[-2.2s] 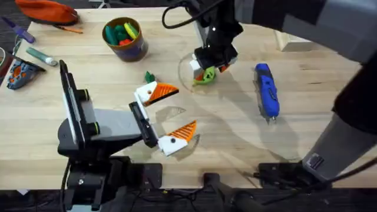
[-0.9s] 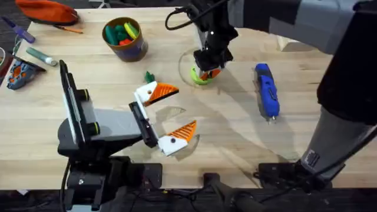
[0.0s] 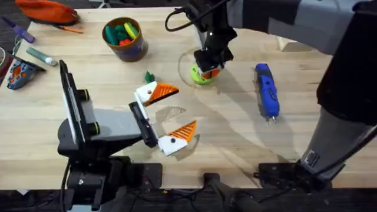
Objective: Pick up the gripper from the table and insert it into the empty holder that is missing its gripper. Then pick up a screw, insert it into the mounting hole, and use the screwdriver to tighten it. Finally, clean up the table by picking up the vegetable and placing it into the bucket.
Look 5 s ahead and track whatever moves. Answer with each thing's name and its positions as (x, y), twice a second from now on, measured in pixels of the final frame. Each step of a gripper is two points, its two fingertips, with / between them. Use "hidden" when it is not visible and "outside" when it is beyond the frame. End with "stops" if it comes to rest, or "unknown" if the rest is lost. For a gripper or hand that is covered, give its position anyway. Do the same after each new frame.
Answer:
small black screw: (209, 76) (209, 76) (209, 76) (209, 76) (209, 73) (207, 59) (215, 49) (207, 51) hidden hidden hidden
right gripper: (207, 78)/(211, 77) (207, 78)/(211, 77) (207, 78)/(211, 77) (207, 78)/(211, 77) (207, 73)/(211, 72) (206, 59)/(210, 57) (213, 48)/(217, 47) (203, 52)/(206, 51) (184, 64)/(187, 63) (165, 75)/(169, 74) (154, 82)/(157, 81)

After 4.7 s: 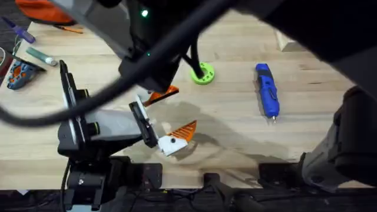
right gripper: (158, 79)/(161, 79) (151, 84)/(154, 83) (150, 85)/(154, 85) (150, 87)/(153, 86) (149, 88)/(153, 87) (149, 89)/(152, 88) (148, 90)/(152, 89) (148, 91)/(151, 90) (148, 92)/(151, 92) (147, 96)/(156, 86) (146, 101)/(163, 79)

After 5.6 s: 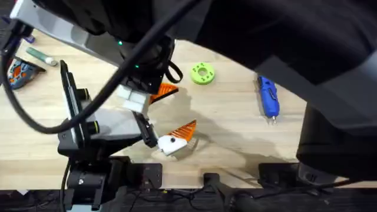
small black screw: hidden hidden (150, 92) (150, 92) (150, 92) (150, 92) (152, 98) (156, 105) (157, 108) stops
left gripper: (178, 90)/(196, 120) (178, 90)/(196, 120) (178, 90)/(196, 120) (178, 90)/(196, 120) (178, 90)/(196, 120) (178, 90)/(196, 120) (181, 95)/(193, 114) (185, 101)/(189, 107) stops
right gripper: (145, 107)/(170, 71) (159, 87)/(191, 52) (173, 68)/(212, 33) (241, 67)/(287, 47) (279, 77)/(327, 72) (272, 87)/(320, 86) (269, 89)/(317, 88) (269, 89)/(317, 88) (265, 86)/(312, 85) (262, 81)/(307, 79) (262, 78)/(304, 76)

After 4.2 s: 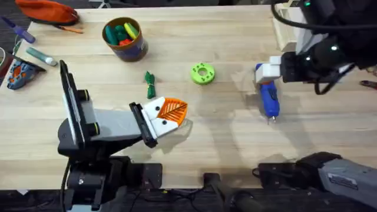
blue electric screwdriver: (267, 92) (267, 92) (267, 92) (267, 92) (267, 92) (267, 92) (267, 92) (267, 92) (267, 92) (266, 91) (274, 66)
right gripper: (262, 84)/(308, 82) (262, 79)/(306, 77) (261, 79)/(302, 76) (257, 82)/(294, 79) (251, 87)/(284, 82) (249, 87)/(281, 83) (247, 87)/(279, 84) (247, 90)/(279, 86) (252, 91)/(275, 87) (255, 92)/(276, 88) (263, 60)/(284, 57)

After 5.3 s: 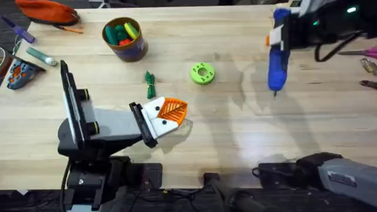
blue electric screwdriver: (279, 51) (257, 24) (225, 18) (189, 27) (166, 38) (149, 44) (141, 54) (135, 45) (139, 50) (139, 53) (137, 55)
right gripper: (267, 41)/(289, 39) (246, 12)/(272, 11) (211, 1)/(233, 0) (171, 8)/(186, 2) (151, 36)/(160, 13) (142, 67)/(146, 37) (138, 78)/(141, 51) (127, 67)/(130, 41) (131, 67)/(135, 43) stops

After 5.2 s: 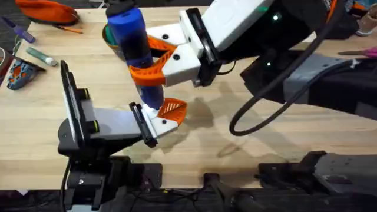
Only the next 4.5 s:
blue electric screwdriver: (137, 55) (135, 57) (125, 31) (170, 27) (214, 23) (259, 19) (263, 48) (261, 68) (257, 70) (256, 68)
right gripper: (129, 67)/(133, 46) (128, 70)/(133, 48) (100, 21)/(107, 0) (147, 21)/(157, 3) (194, 22)/(206, 5) (241, 23)/(255, 8) (248, 56)/(256, 40) (248, 77)/(252, 61) (246, 82)/(248, 63) (247, 88)/(245, 56)

